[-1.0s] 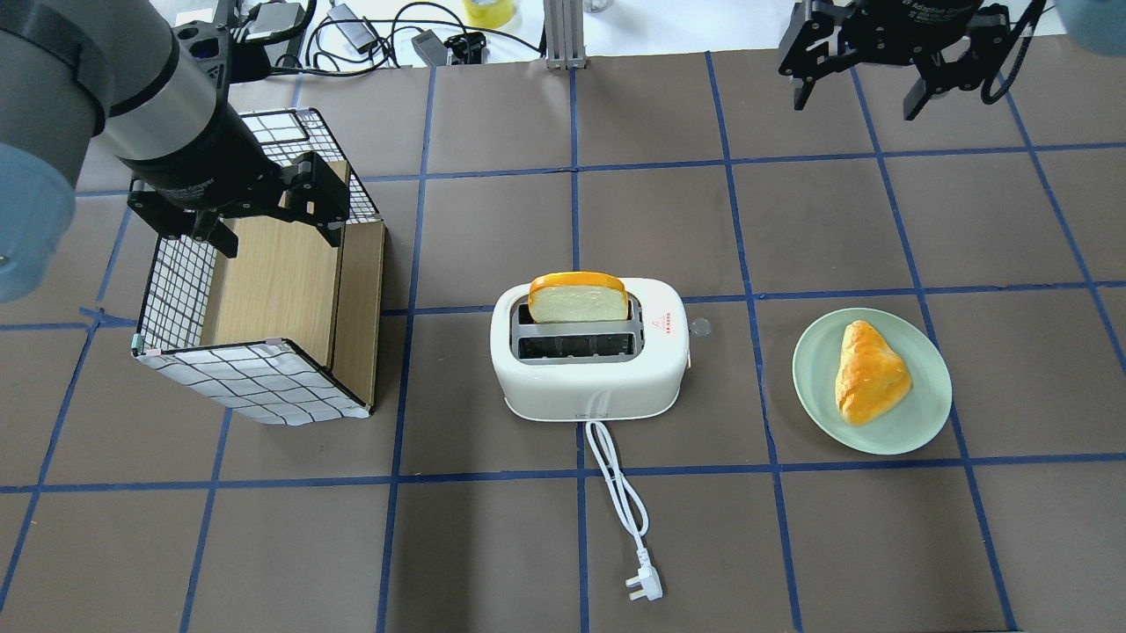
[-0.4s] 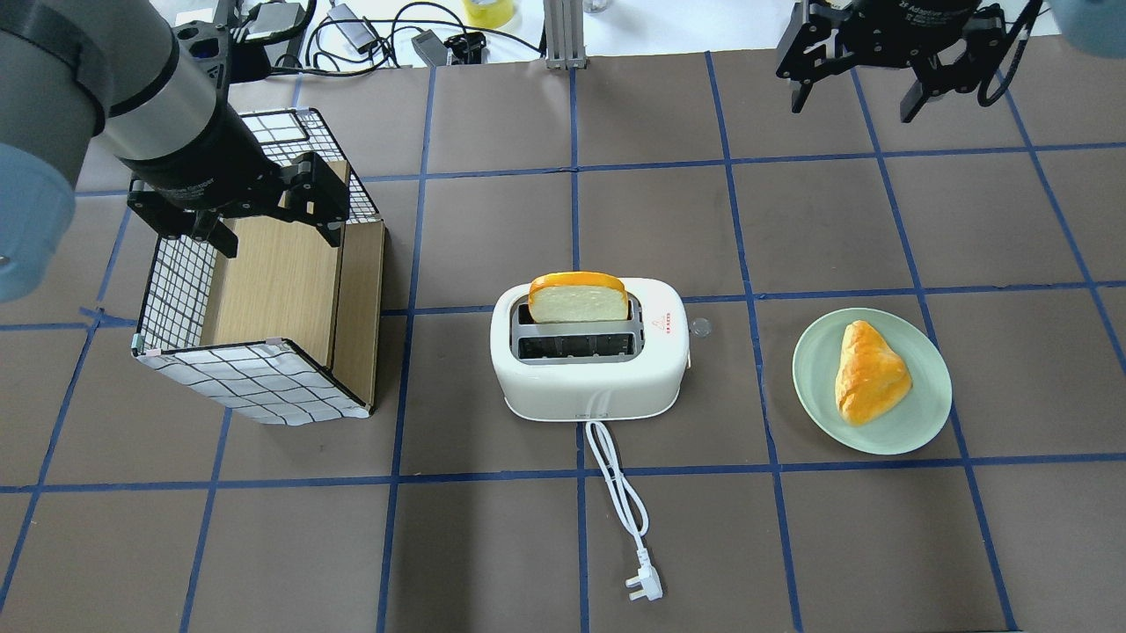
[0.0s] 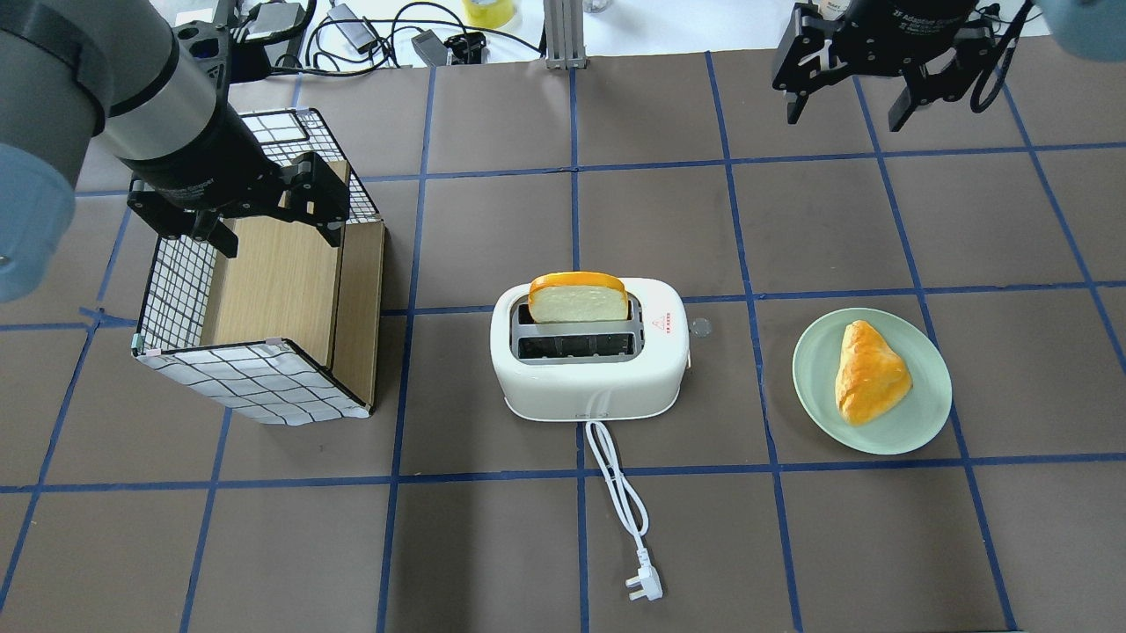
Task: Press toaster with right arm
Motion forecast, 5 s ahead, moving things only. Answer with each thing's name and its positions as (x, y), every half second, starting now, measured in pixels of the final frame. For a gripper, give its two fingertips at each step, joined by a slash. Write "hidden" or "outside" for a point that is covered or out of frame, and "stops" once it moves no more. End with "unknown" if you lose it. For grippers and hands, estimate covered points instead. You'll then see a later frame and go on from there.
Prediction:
robot's right gripper: (792, 116)/(891, 123) (799, 167)/(843, 171) (763, 254)/(763, 254) (718, 307)/(718, 307) (701, 323)/(702, 323) (698, 327)/(699, 327) (696, 329)/(696, 329) (697, 331)/(698, 331) (690, 336)/(690, 336) (698, 323)/(698, 323) (734, 265)/(746, 266)

